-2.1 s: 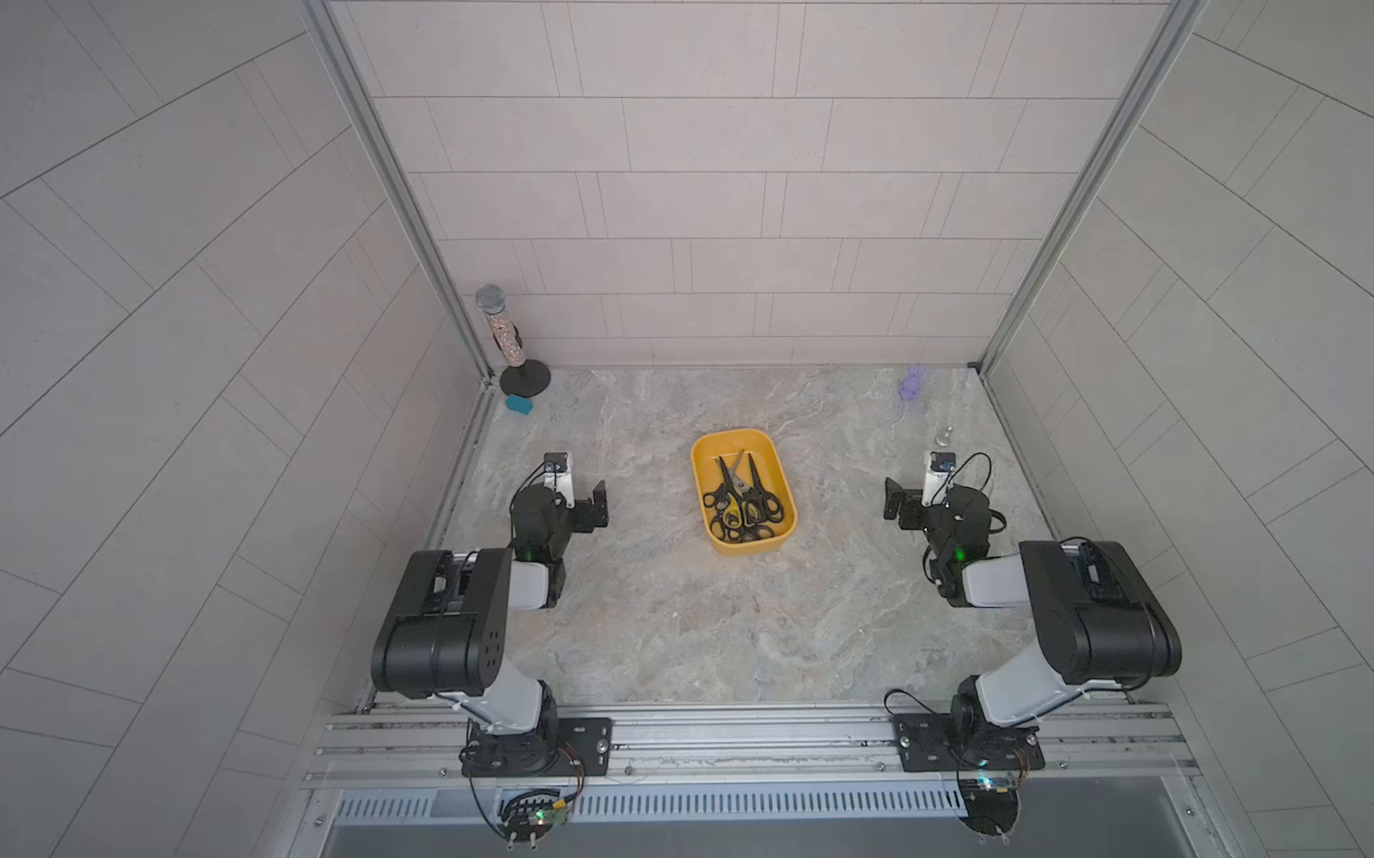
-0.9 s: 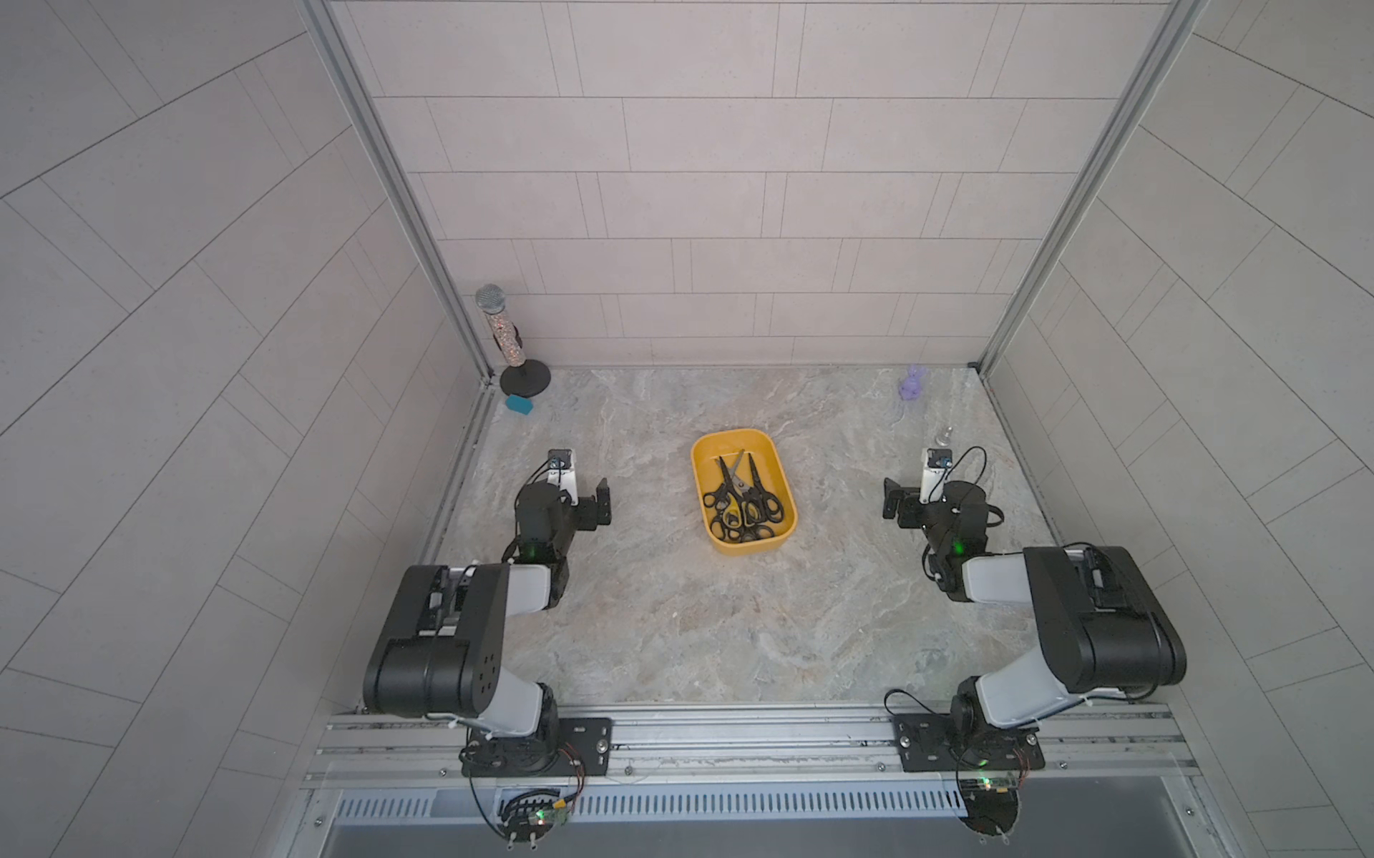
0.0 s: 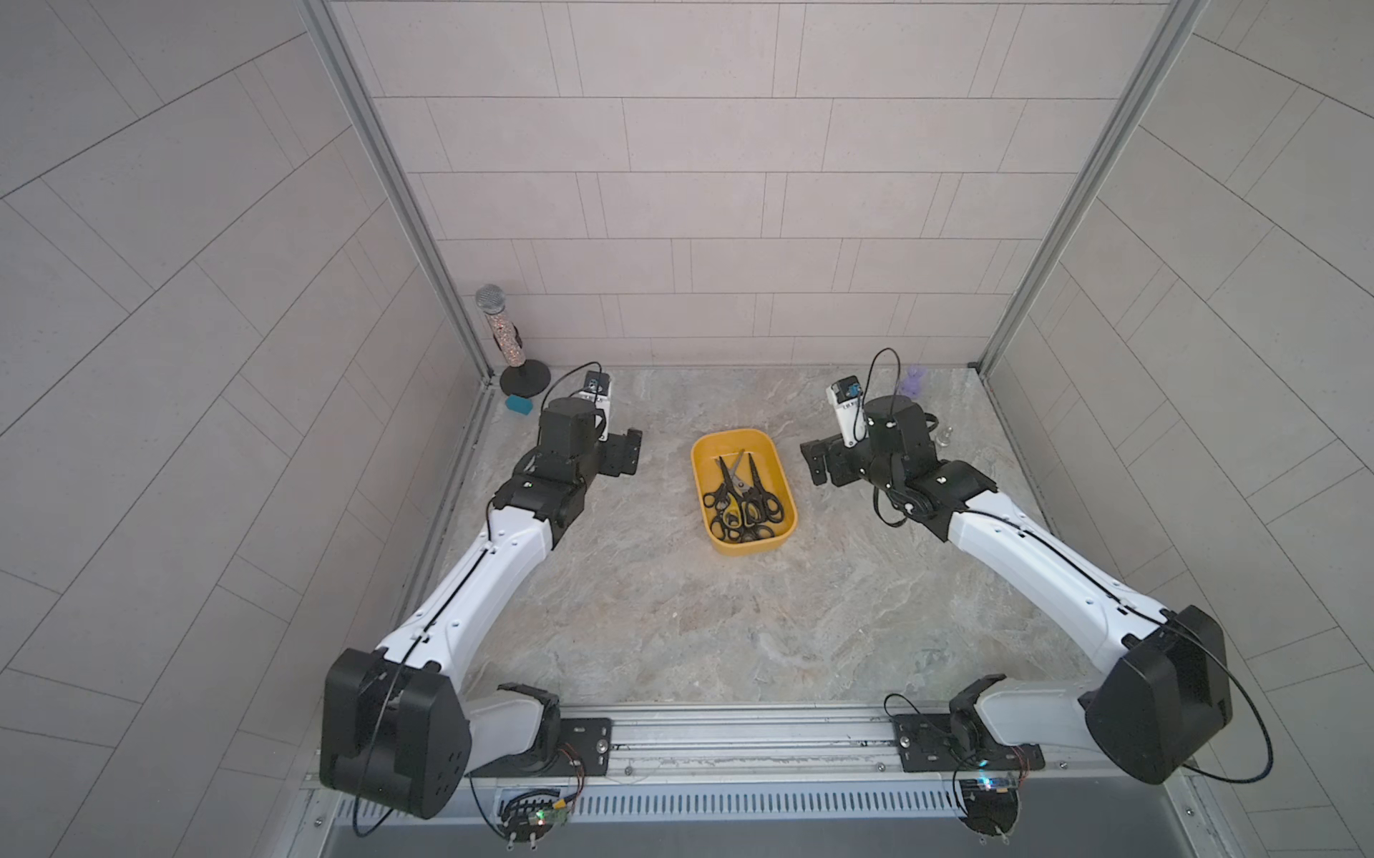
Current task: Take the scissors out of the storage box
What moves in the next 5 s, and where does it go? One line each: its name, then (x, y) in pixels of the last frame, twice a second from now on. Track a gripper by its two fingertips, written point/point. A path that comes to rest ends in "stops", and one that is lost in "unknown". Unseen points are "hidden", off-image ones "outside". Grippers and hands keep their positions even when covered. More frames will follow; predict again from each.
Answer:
all-black scissors: (760, 491) (760, 491) (760, 491) (760, 491) (760, 491) (760, 491) (760, 491) (760, 490) (762, 480) (788, 458) (824, 463)
right gripper: (803, 448)/(820, 444) (748, 495)/(767, 488) (744, 498)/(763, 492) (749, 494)/(768, 490) (749, 497)/(767, 493) (752, 498)/(765, 495) (755, 496)/(764, 494) (756, 494)/(764, 492) (758, 484)/(767, 482) (783, 463)/(792, 461) (820, 469)/(828, 467)

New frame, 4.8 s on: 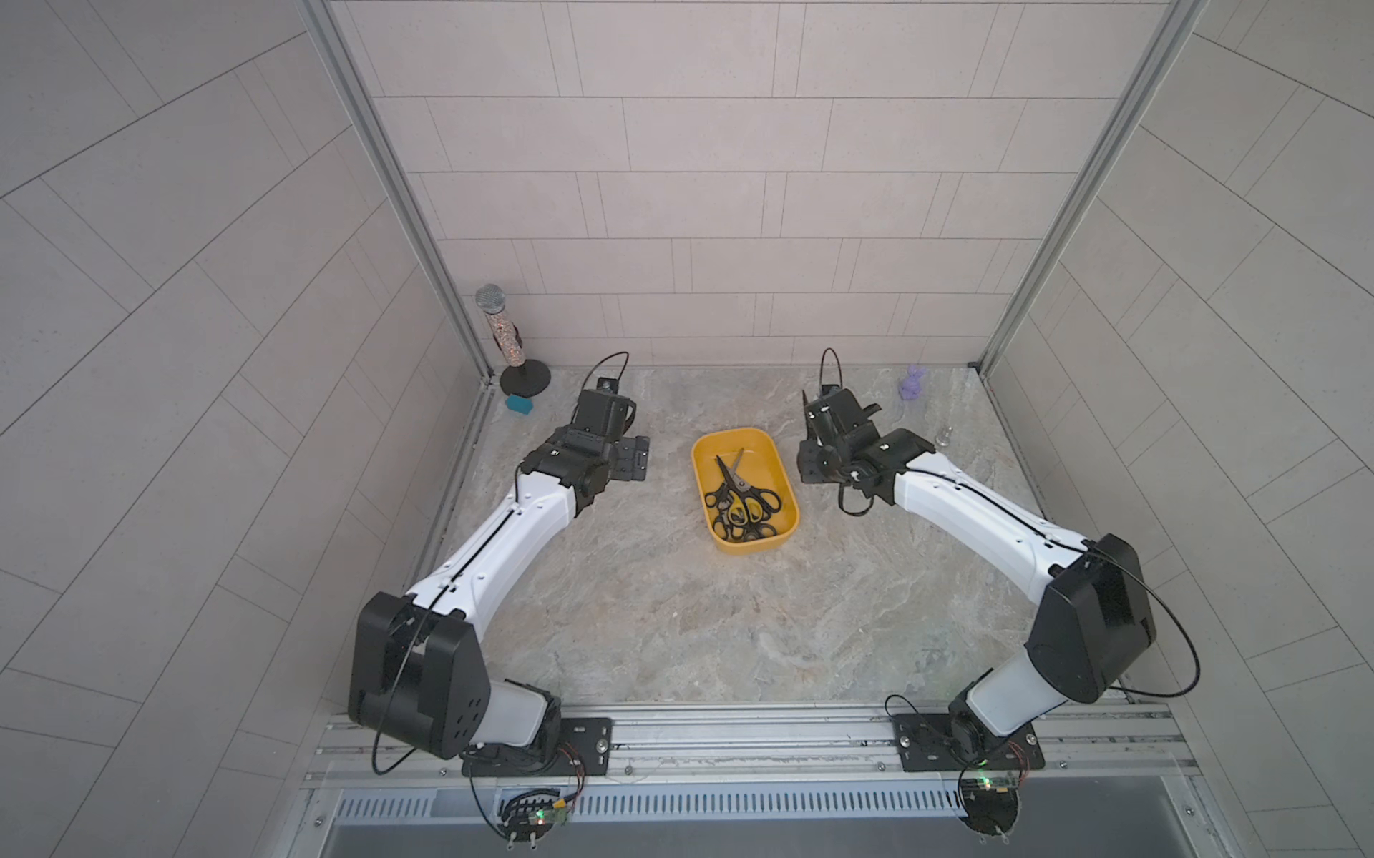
all-black scissors: (814, 442) (840, 495) (850, 530) (848, 546) stops
left gripper: (633, 446)/(650, 446) (633, 446)/(650, 446) (633, 446)/(650, 446) (633, 446)/(650, 446) (633, 446)/(650, 446) (633, 446)/(650, 446) (644, 448)/(661, 448) (674, 459)/(691, 457) (691, 473)/(708, 469) stops
right gripper: (809, 448)/(818, 446) (836, 500)/(844, 497) (846, 534)/(855, 532) (843, 550)/(851, 548) (839, 556)/(848, 553) (836, 556)/(852, 553) (832, 537)/(851, 535) (822, 496)/(842, 494) (787, 489)/(807, 485) (754, 496)/(773, 490) (746, 495)/(765, 488)

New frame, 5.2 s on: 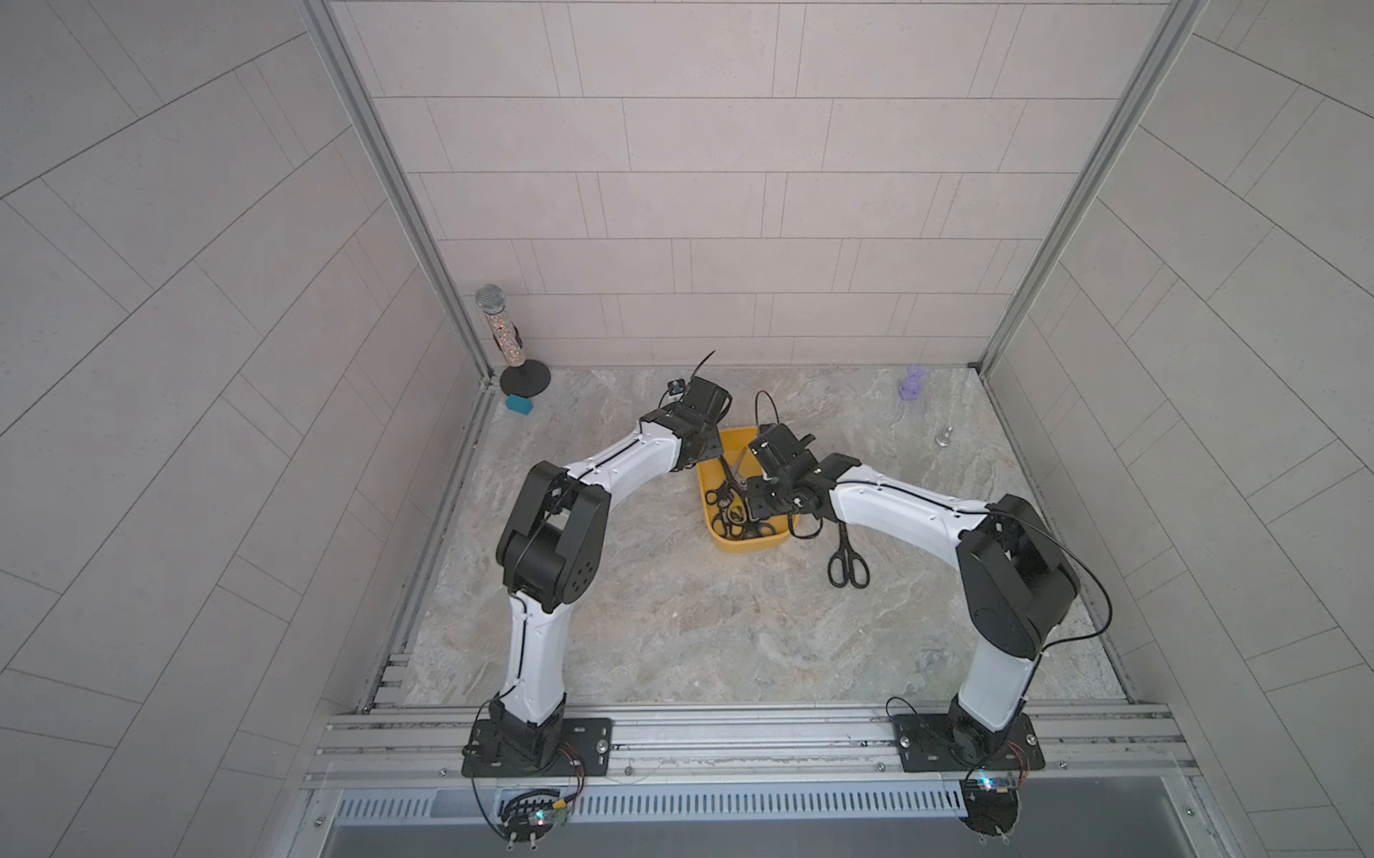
yellow storage box: (745, 487) (747, 486) (748, 485) (752, 477) (753, 460) (751, 450) (749, 448) stops
yellow-and-black scissors: (734, 493) (736, 493) (738, 492) (741, 483) (743, 464) (743, 454) (742, 450) (741, 448) (741, 445) (751, 427) (777, 429)
large black-handled scissors with silver blades: (751, 489) (753, 488) (755, 487) (758, 480) (759, 462) (757, 452) (756, 450) stops
small black-handled scissors: (726, 480) (726, 480) (727, 479) (730, 472) (732, 456) (732, 446) stops
left gripper: (693, 463)/(704, 461) (695, 466)/(704, 464) (697, 468)/(704, 466) (702, 462)/(708, 460) (706, 445)/(713, 442) (706, 433)/(713, 431) (706, 431)/(712, 429) (704, 429)/(711, 427) (704, 429)/(711, 426) (702, 422)/(711, 420) (693, 417)/(713, 415)
right gripper: (745, 493)/(764, 487) (742, 493)/(762, 486) (740, 492)/(759, 485) (735, 487)/(755, 481) (733, 472)/(751, 466) (734, 460)/(751, 454) (735, 456)/(748, 452) (736, 454)/(745, 450) (737, 451)/(746, 447) (747, 433)/(755, 429) (774, 438)/(783, 434)

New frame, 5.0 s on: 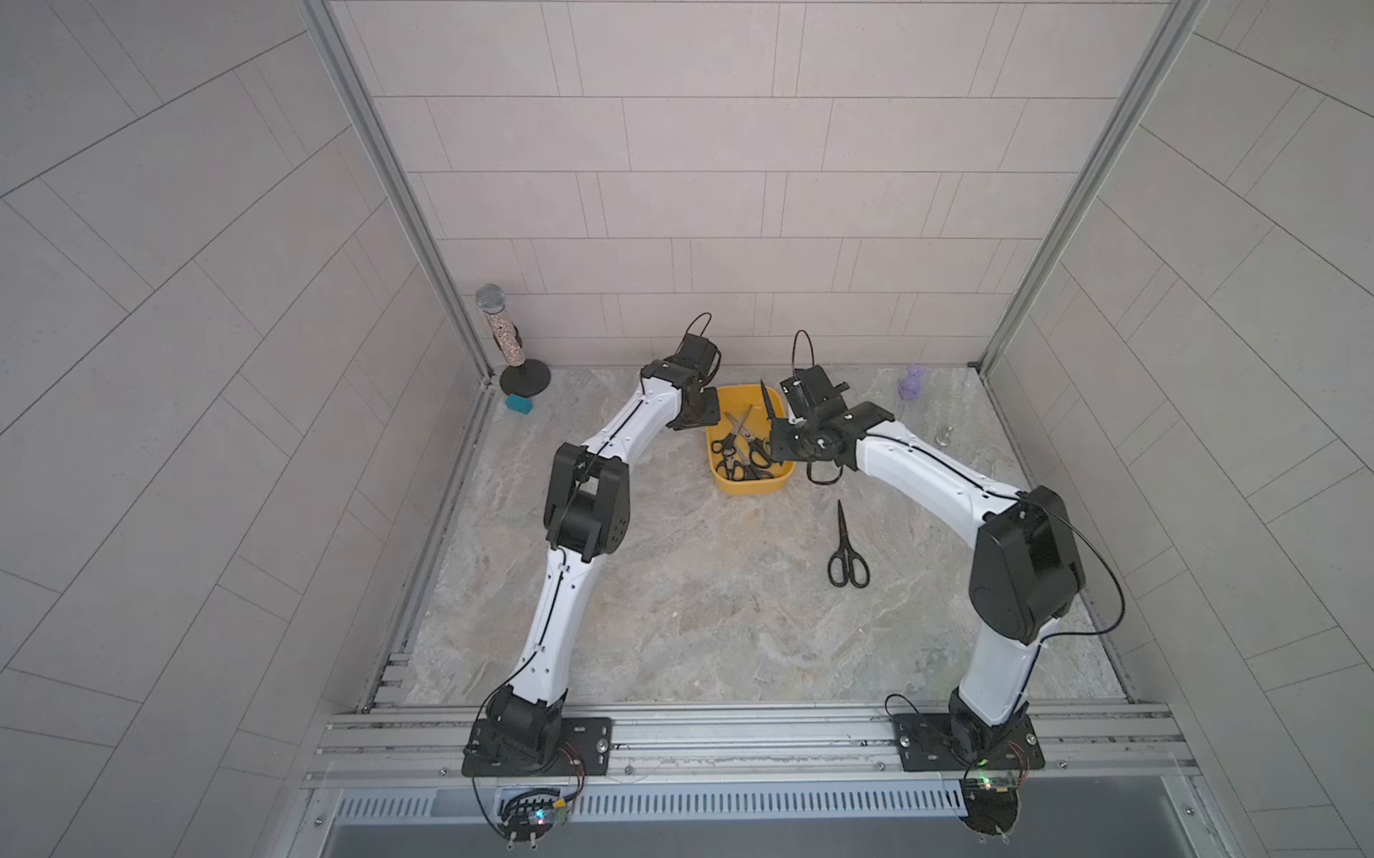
yellow-and-black scissors: (775, 425) (799, 493) (802, 531) (797, 542) stops
left gripper: (696, 416)/(715, 414) (665, 432)/(683, 430) (662, 450)/(679, 448) (665, 450)/(682, 448) (666, 450)/(683, 448) (666, 450)/(683, 448) (666, 450)/(683, 448) (669, 448)/(686, 446) (680, 438)/(697, 436) (689, 435)/(706, 432) (698, 437)/(715, 435)
right gripper: (773, 433)/(781, 429) (795, 500)/(804, 497) (798, 537)/(807, 535) (793, 546)/(801, 544) (791, 550)/(800, 548) (789, 553)/(799, 551) (788, 556)/(799, 553) (782, 546)/(800, 544) (769, 509)/(787, 506) (757, 475)/(776, 472) (748, 444)/(767, 440)

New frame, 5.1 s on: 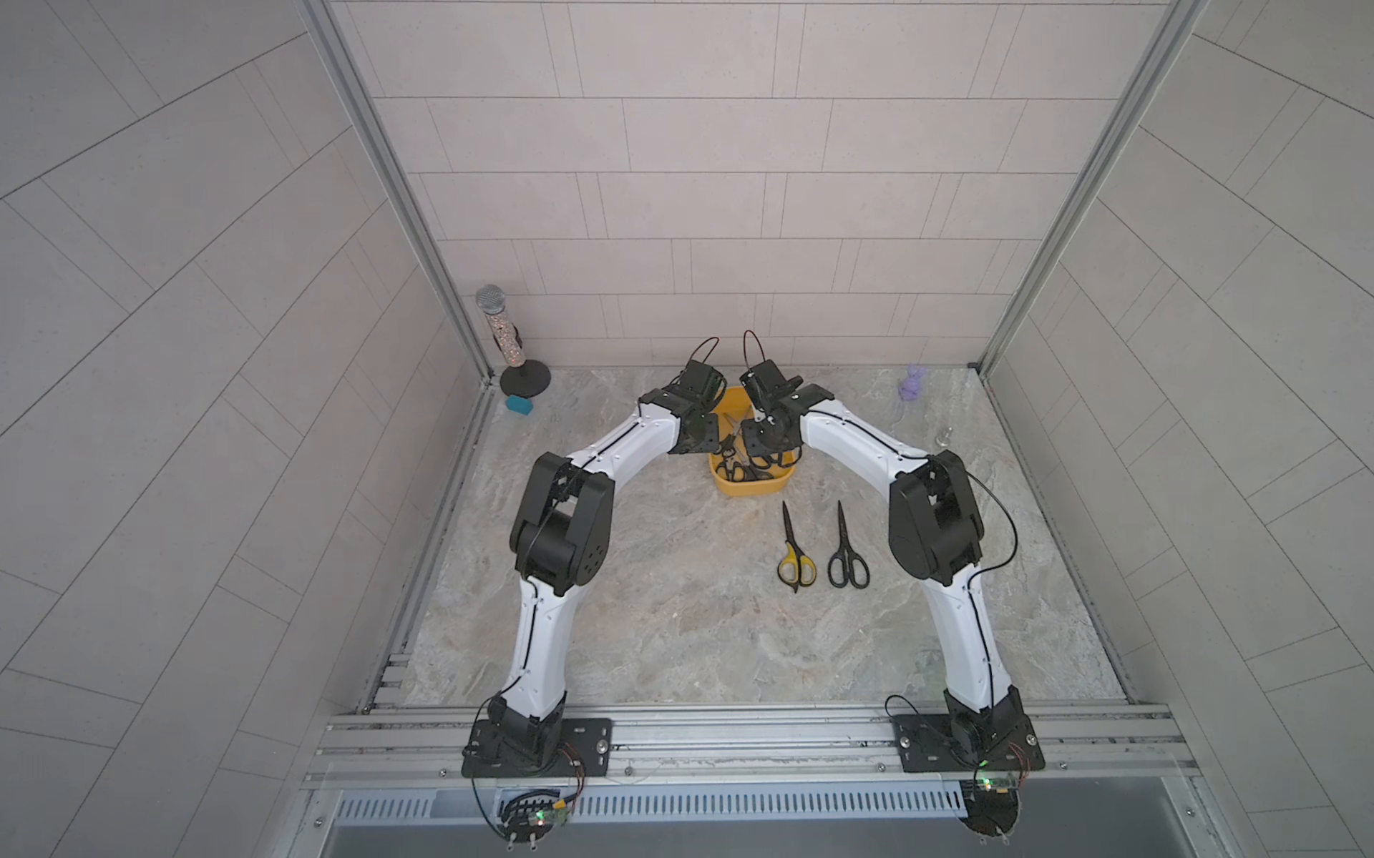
large black-handled scissors with silver blades: (754, 442) (754, 442) (754, 442) (752, 440) (751, 438) (753, 434) (759, 426) (793, 430) (839, 448) (876, 483) (886, 516)
left gripper: (700, 438)/(717, 435) (672, 428)/(689, 426) stops
right gripper: (745, 435)/(764, 431) (754, 433)/(773, 428) (749, 444)/(766, 438) (748, 443)/(761, 438) (747, 442)/(756, 438) (749, 438)/(757, 434) (754, 431)/(763, 426) (789, 434)/(797, 431) (835, 452)/(844, 450) (872, 488)/(880, 486) (882, 520)/(890, 517)

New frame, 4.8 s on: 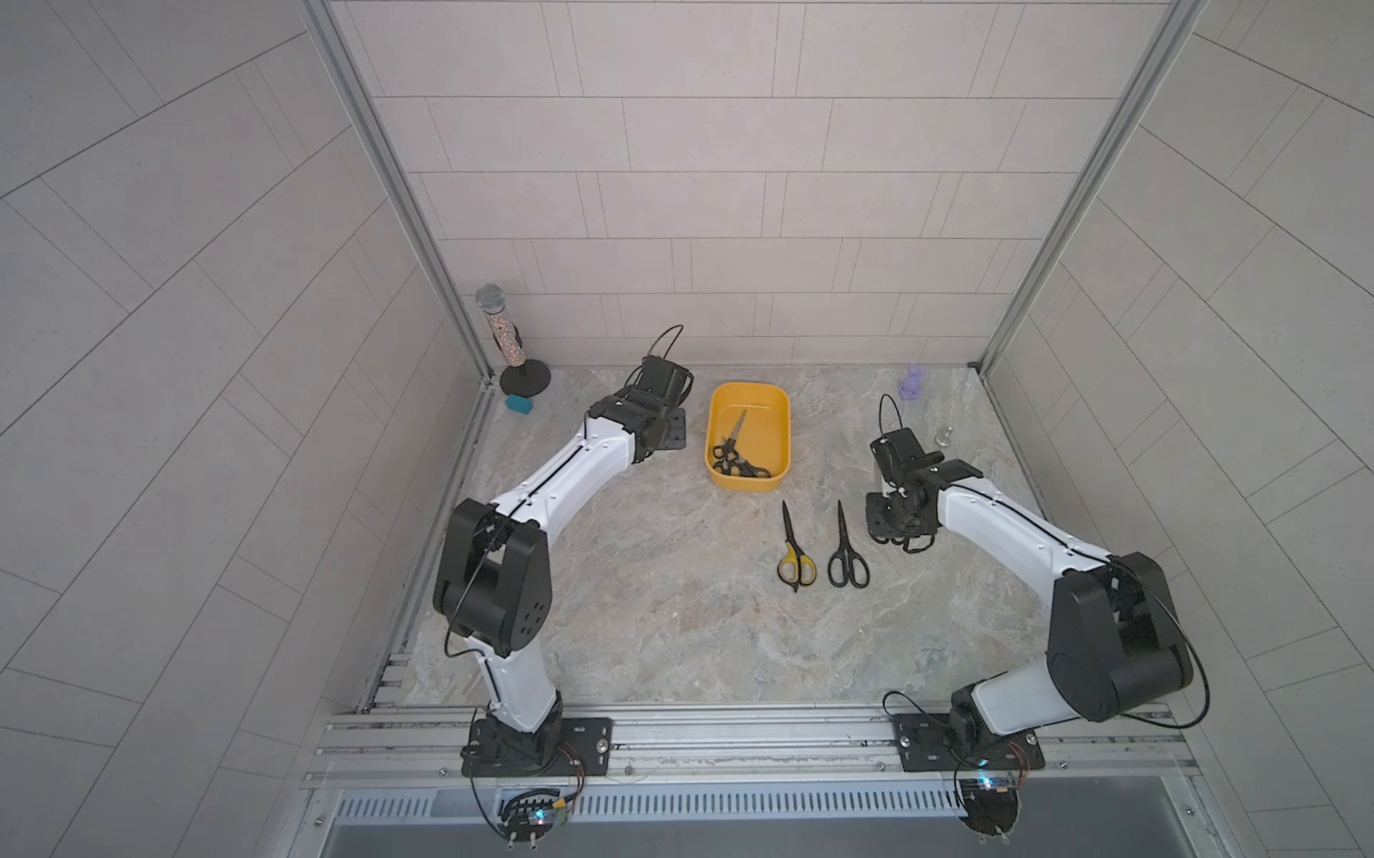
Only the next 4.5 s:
large black-handled scissors with silver blades: (882, 504) (891, 534) (891, 545) stops
left gripper: (670, 431)/(687, 429) (670, 431)/(687, 429) (670, 431)/(687, 429) (670, 431)/(687, 429) (670, 431)/(687, 429) (672, 427)/(689, 425) (689, 429)/(706, 429) (724, 429)/(743, 431) (723, 444)/(741, 449) (721, 448)/(739, 453)
right gripper: (878, 508)/(887, 506) (887, 536)/(895, 534) (887, 547)/(895, 545) (884, 549)/(895, 546) (881, 540)/(898, 538) (869, 483)/(889, 480) (764, 420)/(784, 418) (784, 416)/(803, 414) stops

